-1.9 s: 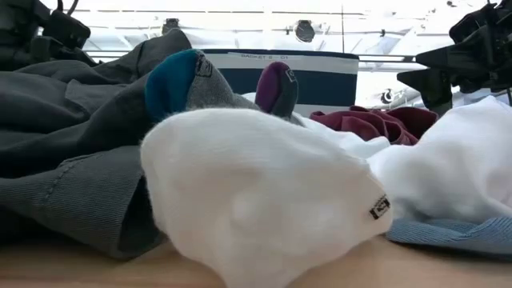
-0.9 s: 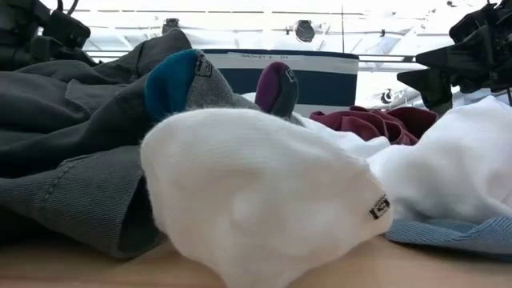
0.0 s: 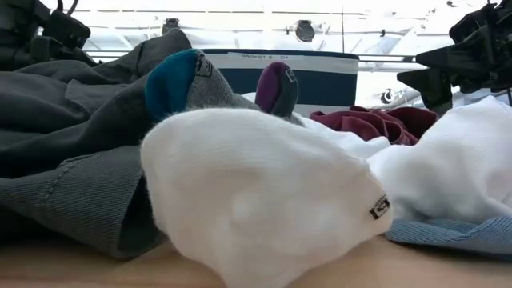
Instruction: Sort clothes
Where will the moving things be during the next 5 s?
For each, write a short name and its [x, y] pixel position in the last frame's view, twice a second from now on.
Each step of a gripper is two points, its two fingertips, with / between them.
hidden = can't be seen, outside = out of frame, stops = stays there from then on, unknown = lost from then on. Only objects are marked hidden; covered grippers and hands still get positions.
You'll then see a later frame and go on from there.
robot's left gripper: [140, 79]/[134, 76] [140, 80]/[133, 76] [140, 79]/[133, 76] [140, 80]/[133, 76] [140, 79]/[134, 76] [140, 78]/[134, 70] [139, 82]/[134, 69] [135, 8]/outside outside [160, 34]/[150, 20] [133, 40]/[115, 20]
robot's right gripper: [413, 62]/[396, 78] [413, 62]/[396, 78] [413, 62]/[396, 78] [413, 59]/[395, 75] [413, 57]/[395, 73] [413, 15]/[396, 42] [413, 1]/[397, 31] outside outside outside/[281, 12] [276, 13]/[269, 45]

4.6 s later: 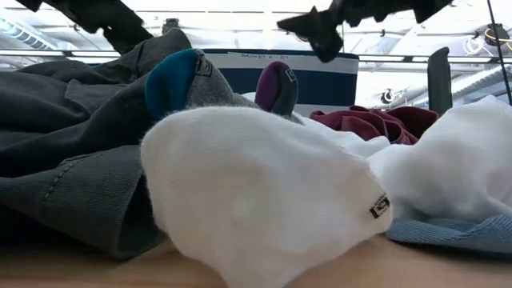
dark grey trousers: [84, 144] [84, 144] [84, 144] [88, 136] [98, 126] [108, 116] [85, 88] [62, 60] [71, 44] [89, 36] [89, 32]
robot's left gripper: [153, 31]/[140, 14] [139, 52]/[123, 35] [135, 81]/[117, 68] [136, 55]/[134, 52] outside outside outside outside outside outside outside
robot's right gripper: outside/[277, 27] [275, 12]/[269, 44] [278, 7]/[270, 40] [278, 8]/[270, 40] [279, 7]/[270, 40] [281, 6]/[271, 39] [281, 6]/[271, 39] [281, 6]/[271, 39] outside/[236, 16] outside outside

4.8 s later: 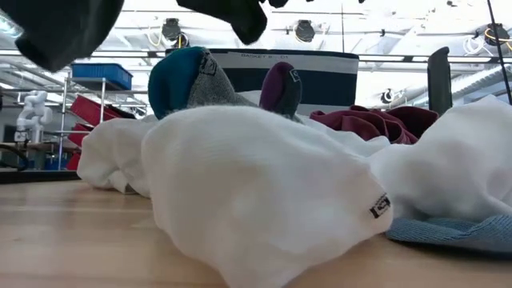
dark grey trousers: [66, 27] [125, 39] [166, 49] [130, 51] [98, 46] [120, 48] [122, 51] [223, 26] [248, 22] [239, 34] [235, 46]
robot's right gripper: outside outside/[187, 3] [206, 33]/[225, 40] [208, 30]/[225, 43] outside/[196, 10] outside/[184, 7] outside outside outside [275, 11]/[275, 11] [263, 38]/[263, 38]

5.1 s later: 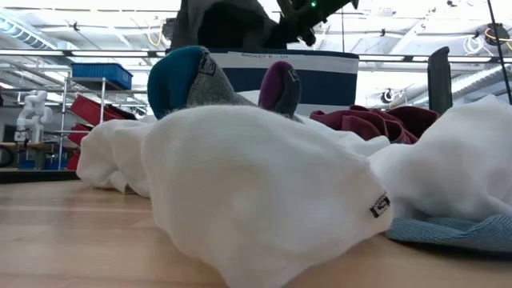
dark grey trousers: [234, 48] [238, 54] [235, 58] [253, 72] hidden hidden hidden hidden hidden hidden hidden
robot's left gripper: outside outside outside outside [273, 51]/[273, 51] [241, 77]/[241, 77] [233, 82]/[233, 82] [213, 64]/[216, 63] [214, 13]/[216, 4] outside [198, 65]/[178, 61]
robot's right gripper: [266, 46]/[266, 46] [287, 69]/[289, 70] [310, 16]/[315, 23] outside outside outside outside outside outside outside/[352, 1] [343, 11]/[345, 22]

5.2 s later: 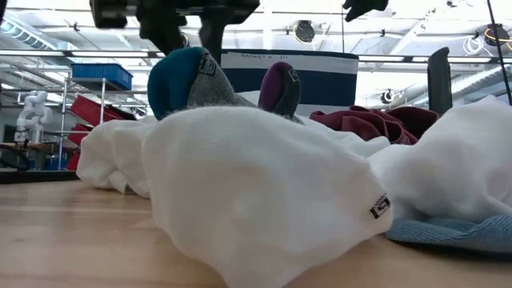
white T-shirt: [204, 144] [204, 144] [204, 143] [208, 135] [216, 112] [206, 106] [196, 100] [174, 100] [154, 106] [150, 102] [154, 101]
robot's left gripper: [220, 71]/[195, 75] [229, 102]/[204, 110] [217, 106]/[214, 107] [239, 75]/[238, 75] outside outside outside outside outside outside outside
robot's right gripper: [344, 9]/[345, 20] [345, 7]/[346, 19] [345, 7]/[346, 19] [345, 7]/[346, 19] [355, 12]/[355, 23] outside outside/[295, 6] outside outside [212, 16]/outside [208, 13]/outside

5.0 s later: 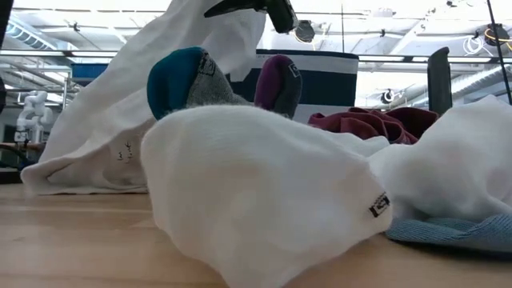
white T-shirt: [154, 101] [176, 104] [200, 107] [233, 106] [248, 107] [251, 109] [251, 109] [251, 108] [249, 103] [246, 83] [251, 67]
robot's left gripper: outside outside outside outside [175, 37]/[162, 32] [166, 86]/[155, 88] [168, 79]/[158, 80] [161, 94]/[154, 93] [182, 37]/[182, 37] outside outside
robot's right gripper: [208, 13]/outside [202, 4]/[202, 3] outside [331, 2]/[331, 2] [359, 22]/[359, 22] [359, 22]/[359, 22] [358, 22]/[358, 22] [358, 22]/[358, 22] [355, 17]/[355, 17] outside outside

